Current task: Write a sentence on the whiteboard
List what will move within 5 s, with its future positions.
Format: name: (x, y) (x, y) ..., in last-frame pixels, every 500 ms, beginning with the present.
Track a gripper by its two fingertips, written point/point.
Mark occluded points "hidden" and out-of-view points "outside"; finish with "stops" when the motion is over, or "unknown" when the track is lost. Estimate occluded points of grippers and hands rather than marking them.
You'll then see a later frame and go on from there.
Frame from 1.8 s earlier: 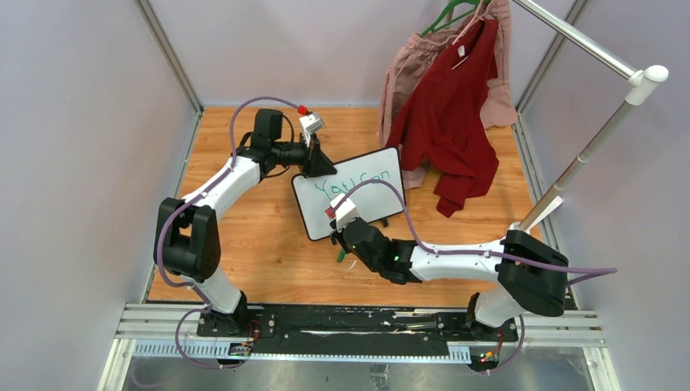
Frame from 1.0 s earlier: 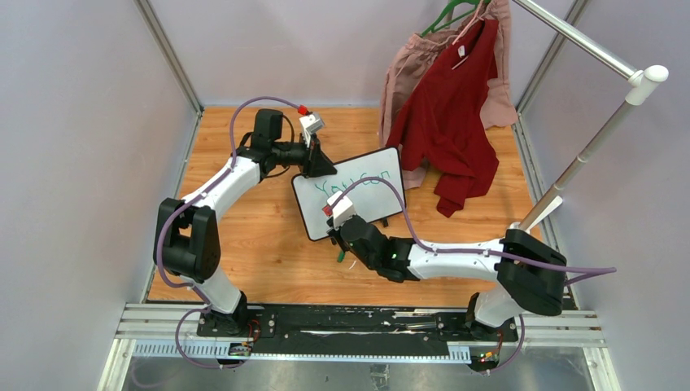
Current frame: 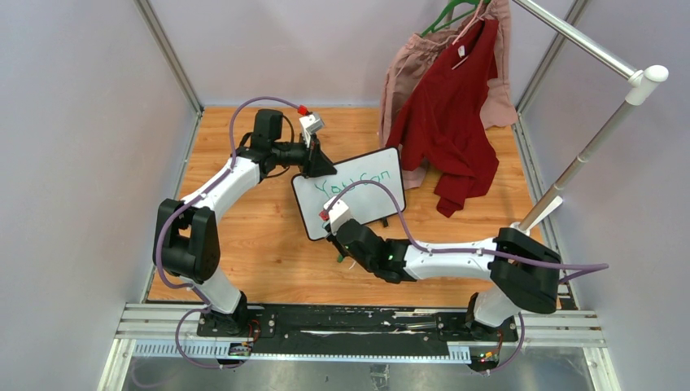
white marker pen: (332, 231) (335, 228) (344, 221) (347, 219) (340, 217) (346, 219) stops
robot's right gripper: (333, 231)/(335, 229) (336, 227)/(339, 226) (341, 219)/(344, 218) (342, 215)/(344, 213) (333, 212)/(335, 211) (341, 214)/(343, 212) (342, 216)/(344, 214) (345, 221)/(347, 219) stops

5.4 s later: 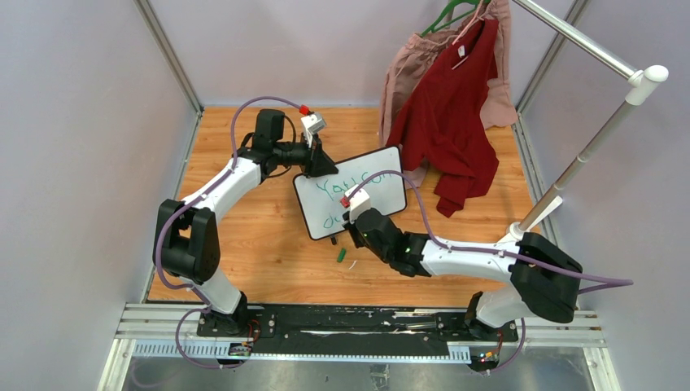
white marker pen: (349, 223) (349, 220) (347, 218) (345, 219) (353, 216) (360, 213) (360, 213) (361, 215) stops
robot's right gripper: (348, 222)/(350, 220) (348, 218)/(350, 217) (346, 217)/(348, 215) (342, 219)/(344, 218) (349, 205)/(351, 204) (355, 208)/(357, 207) (356, 208)/(359, 207) (357, 212)/(360, 210) stops

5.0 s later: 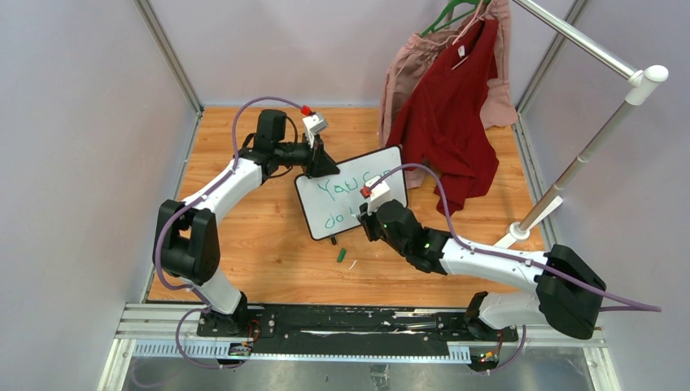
robot's right gripper: (360, 216)/(362, 215) (357, 217)/(360, 215) (358, 214)/(361, 213) (363, 211)/(365, 210) (367, 207)/(370, 206) (367, 203)/(369, 202) (368, 203)/(370, 202) (370, 211)/(373, 210) (371, 215)/(373, 214) (369, 211)/(372, 210) (370, 209)/(372, 207)

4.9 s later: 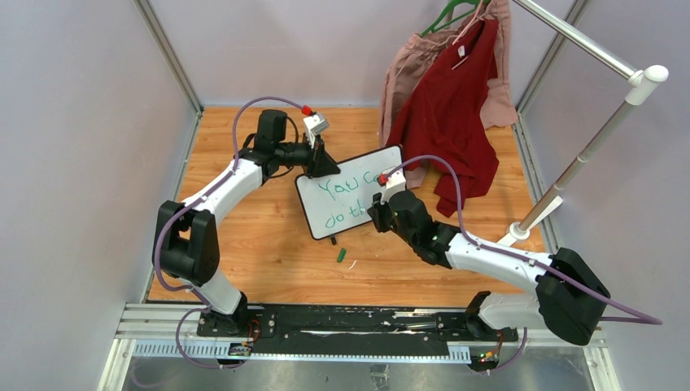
white marker pen: (373, 211) (376, 208) (379, 210) (382, 211) (384, 210) stops
robot's right gripper: (370, 209)/(372, 208) (373, 206)/(375, 205) (375, 205)/(377, 204) (378, 210)/(381, 209) (383, 206)/(386, 205) (381, 204)/(383, 203) (380, 200)/(383, 200) (381, 200)/(383, 199) (383, 200)/(385, 199) stops

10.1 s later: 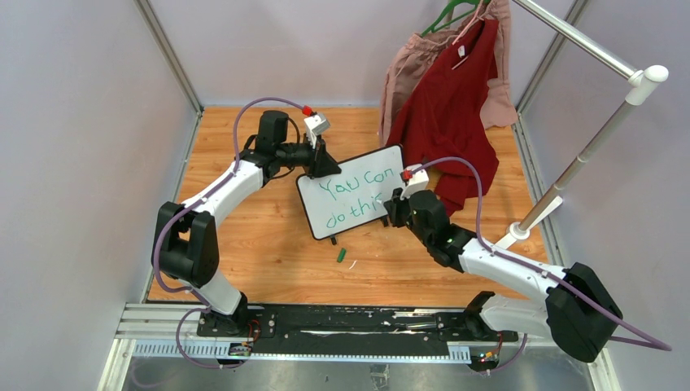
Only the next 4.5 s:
white marker pen: (389, 205) (392, 207) (394, 209) (398, 214) (403, 219) (408, 224) (409, 226) (415, 228) (435, 229) (442, 229)
robot's left gripper: (340, 169)/(341, 170) (340, 168)/(341, 170) (340, 168)/(341, 170) (341, 169)/(342, 170) (338, 165)/(341, 170) (313, 147)/(330, 160) (261, 135)/(291, 137) (312, 203)/(339, 214) (333, 253)/(354, 266) (343, 258)/(355, 264)
robot's right gripper: (386, 202)/(389, 201) (392, 204)/(395, 203) (392, 206)/(395, 205) (385, 213)/(388, 213) (396, 212)/(399, 211) (405, 220)/(407, 219) (402, 225)/(405, 224) (408, 226)/(411, 225) (437, 227)/(440, 226) (442, 227)/(445, 226)

